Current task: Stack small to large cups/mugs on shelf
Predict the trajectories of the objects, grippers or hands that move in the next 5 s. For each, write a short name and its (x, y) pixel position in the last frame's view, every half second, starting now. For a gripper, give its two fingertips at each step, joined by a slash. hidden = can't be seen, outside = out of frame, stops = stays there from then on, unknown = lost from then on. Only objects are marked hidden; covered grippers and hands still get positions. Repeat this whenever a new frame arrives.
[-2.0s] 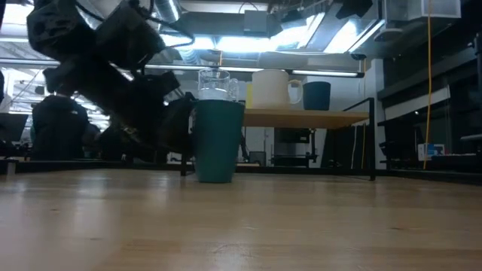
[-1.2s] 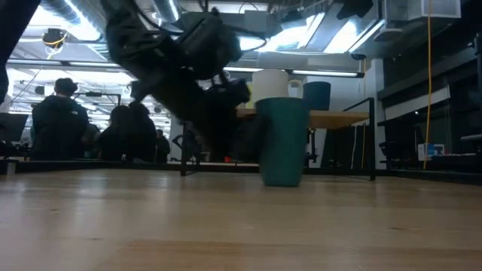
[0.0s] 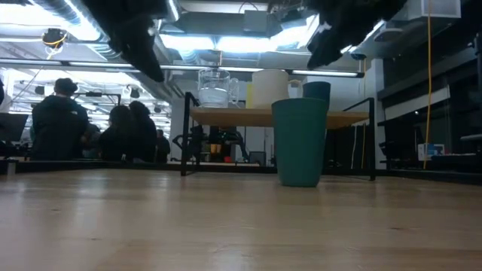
tall teal plastic cup: (300, 142) (301, 141) (301, 141) (302, 140) (319, 49) (331, 51) (334, 83) (330, 84) stops
robot's left gripper: (159, 81)/(162, 81) (164, 79)/(164, 72) (167, 80)/(167, 73) (167, 80)/(167, 73) (167, 80)/(167, 74) (167, 80)/(167, 74) (167, 80)/(167, 74) (167, 80)/(167, 74) (167, 80)/(167, 74) (167, 80)/(167, 74) (159, 65)/(158, 54)
robot's right gripper: (319, 55)/(308, 66) (311, 70)/(298, 79) (314, 112)/(301, 115) (311, 122)/(307, 123) (326, 36)/(326, 37) (331, 35)/(331, 35) (332, 70)/(332, 70) (328, 69)/(328, 70) (326, 60)/(325, 63) (322, 35)/(324, 42) (340, 16)/(344, 26)

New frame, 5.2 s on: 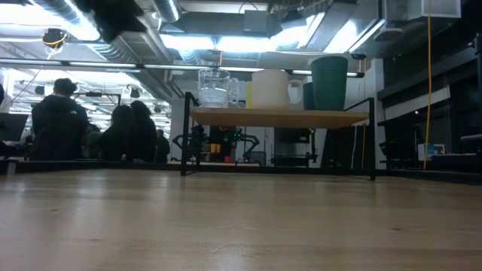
robot's left gripper: (147, 32)/(143, 18) outside (112, 21)/(102, 5) (112, 26)/(101, 10) (114, 35)/(104, 20) (121, 51)/(113, 37) (126, 63)/(117, 51) stops
robot's right gripper: outside/(355, 0) outside outside/(374, 13) (364, 48)/(359, 63) (378, 66)/(374, 80) (371, 85)/(369, 95) stops

